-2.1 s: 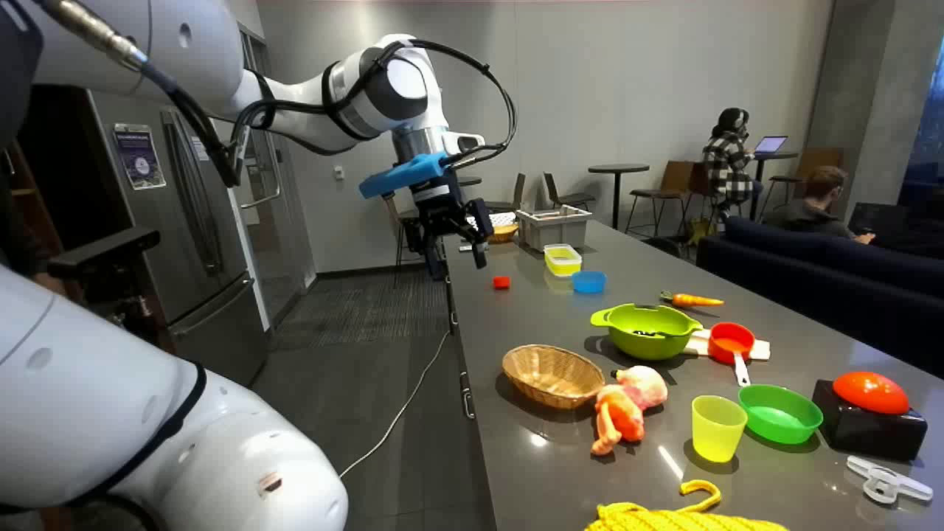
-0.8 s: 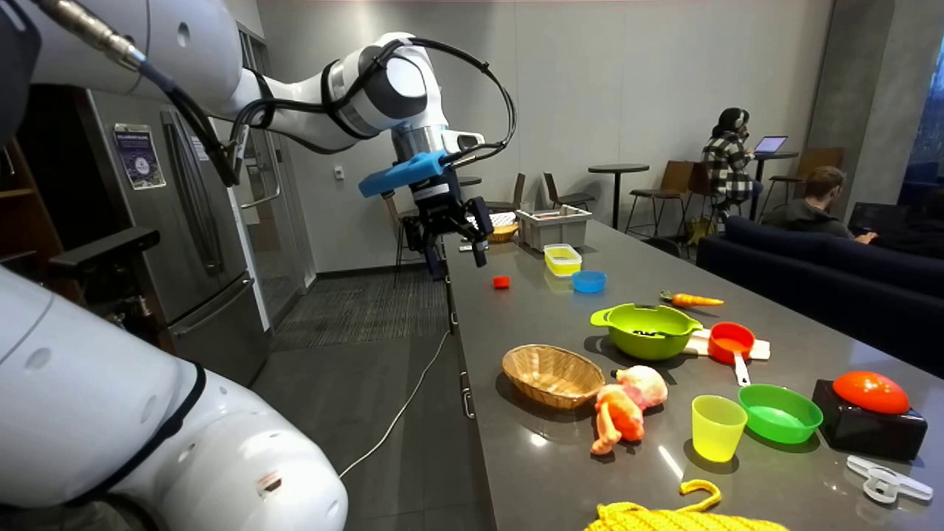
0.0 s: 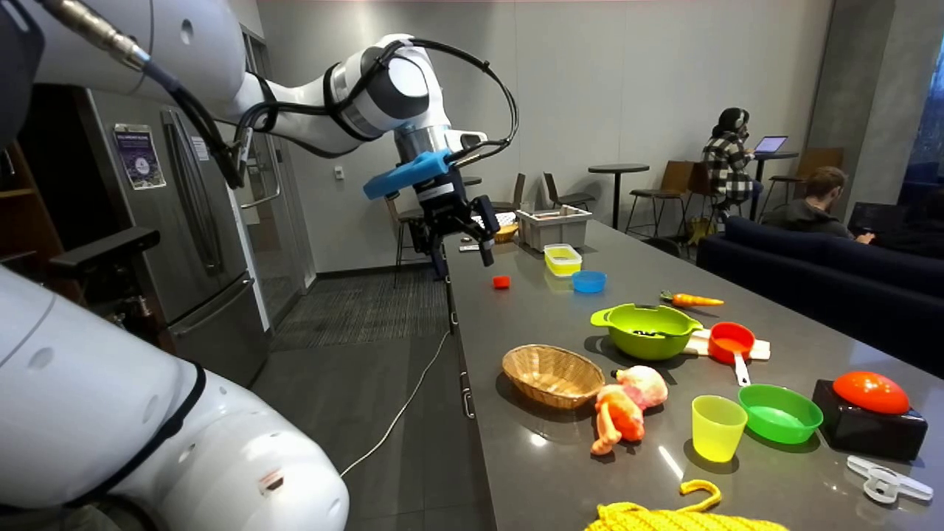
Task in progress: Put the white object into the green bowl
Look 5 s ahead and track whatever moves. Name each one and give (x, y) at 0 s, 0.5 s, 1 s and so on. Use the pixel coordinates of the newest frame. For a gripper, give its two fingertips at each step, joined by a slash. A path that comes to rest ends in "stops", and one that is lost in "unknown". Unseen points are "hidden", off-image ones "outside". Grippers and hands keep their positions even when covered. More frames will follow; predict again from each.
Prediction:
gripper: (490, 267)/(446, 276) (522, 263)/(477, 273) (582, 288)/(536, 293) (619, 364)/(570, 356) (622, 376)/(571, 365) (612, 341)/(565, 337) (665, 331)/(617, 328) (753, 378)/(693, 366) (850, 432)/(773, 404) (870, 415)/(794, 385) (871, 415)/(795, 384)

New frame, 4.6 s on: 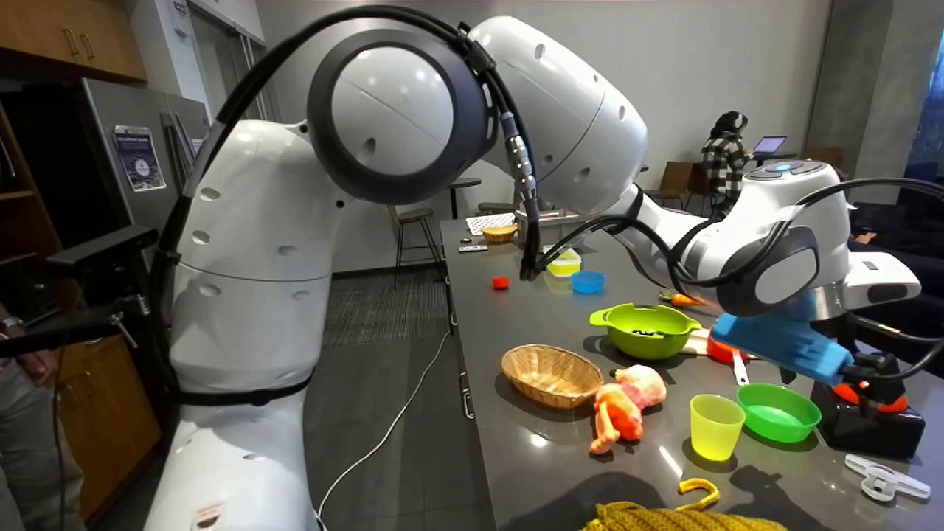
gripper: (869, 414)/(793, 384) (871, 415)/(795, 384) (904, 426)/(820, 394) (896, 416)/(815, 386) (888, 434)/(810, 404) (897, 446)/(818, 415) (910, 458)/(828, 426) (917, 461)/(834, 429) (916, 461)/(834, 429) (918, 463)/(835, 432) outside/(870, 443)

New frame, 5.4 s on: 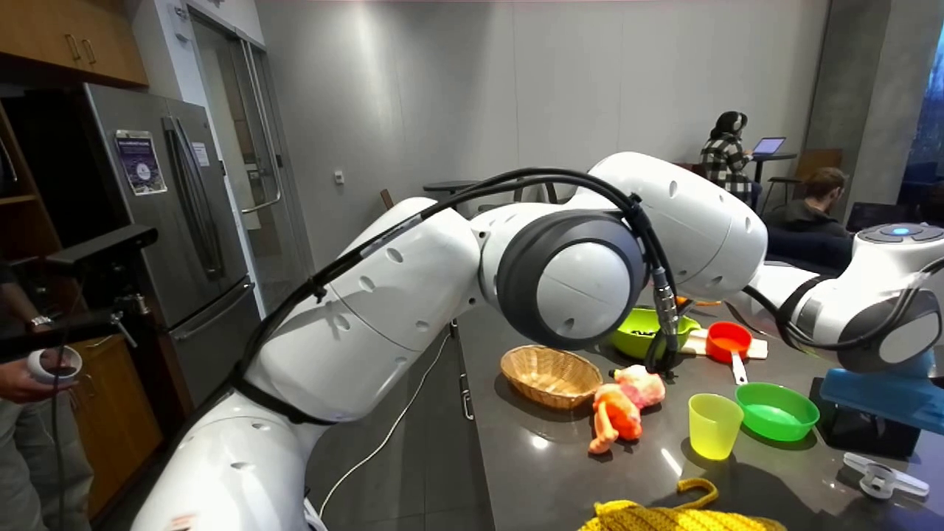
gripper: outside/(885, 435) outside/(894, 434) outside/(889, 439) outside/(863, 434) (913, 451)/(832, 422) (883, 446)/(808, 419) (875, 450)/(801, 423) (873, 448)/(800, 422) (901, 461)/(823, 432) (899, 466)/(820, 436) (892, 469)/(815, 437)

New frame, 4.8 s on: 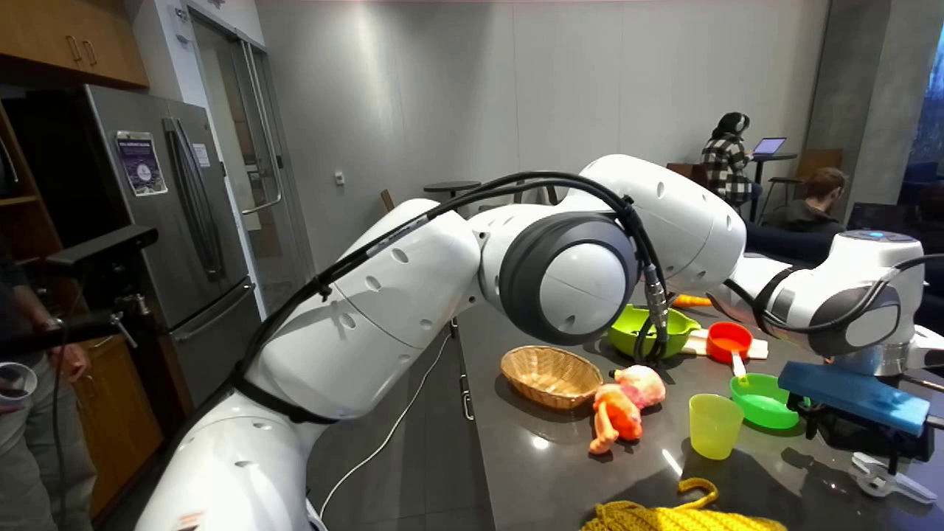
gripper: (894, 469)/(816, 438) (881, 469)/(820, 443) (857, 459)/(842, 453) (851, 457)/(845, 454) (875, 463)/(827, 443) (895, 465)/(817, 434) outside/(881, 486) outside/(918, 494) outside/(917, 500) outside/(931, 509) outside/(935, 465)

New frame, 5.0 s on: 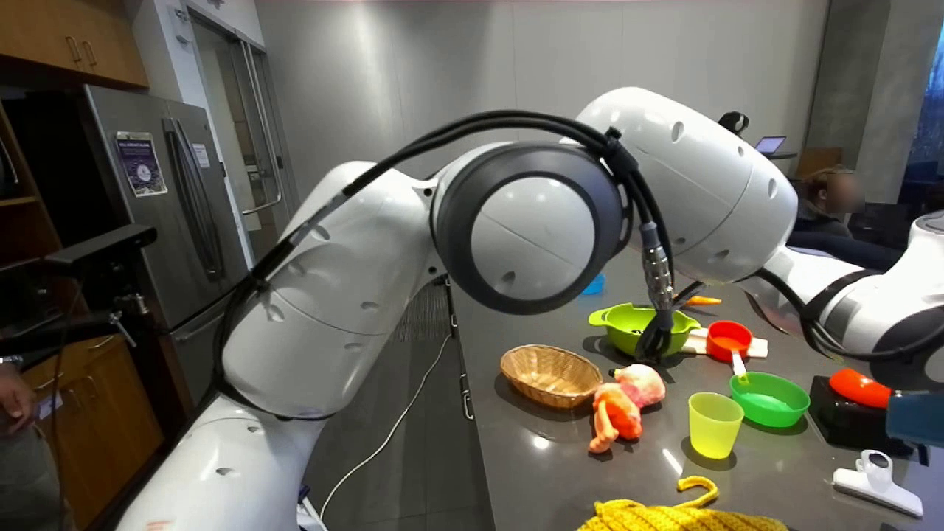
white plastic clip: (875, 485) (875, 485) (875, 485) (875, 485) (875, 485) (875, 485) (875, 485) (875, 483) (875, 481) (892, 459) (890, 421)
gripper: outside/(935, 465) outside/(881, 430) outside/(861, 447) outside/(857, 446) (943, 472)/(853, 447) (935, 474)/(847, 448) (921, 473)/(837, 447) (898, 482)/(836, 461) (884, 479)/(853, 468) (908, 461)/(876, 451) (909, 418)/(877, 412)

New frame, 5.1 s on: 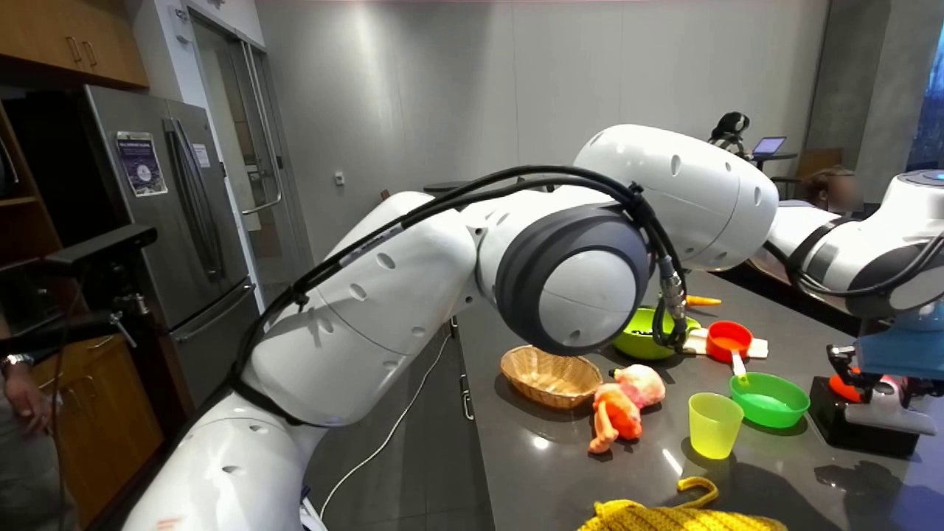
white plastic clip: (888, 410) (868, 395) (847, 379) (822, 367) (802, 364) (791, 367) (783, 370) (761, 388) (764, 397) stops
gripper: (901, 408)/(870, 404) (870, 392)/(842, 390) (852, 377)/(826, 377) (824, 359)/(801, 360) (803, 359)/(781, 360) (788, 359)/(769, 360) (785, 360)/(766, 362) (798, 354)/(756, 359) (843, 348)/(785, 354) (875, 384)/(803, 377) (825, 386)/(757, 370)

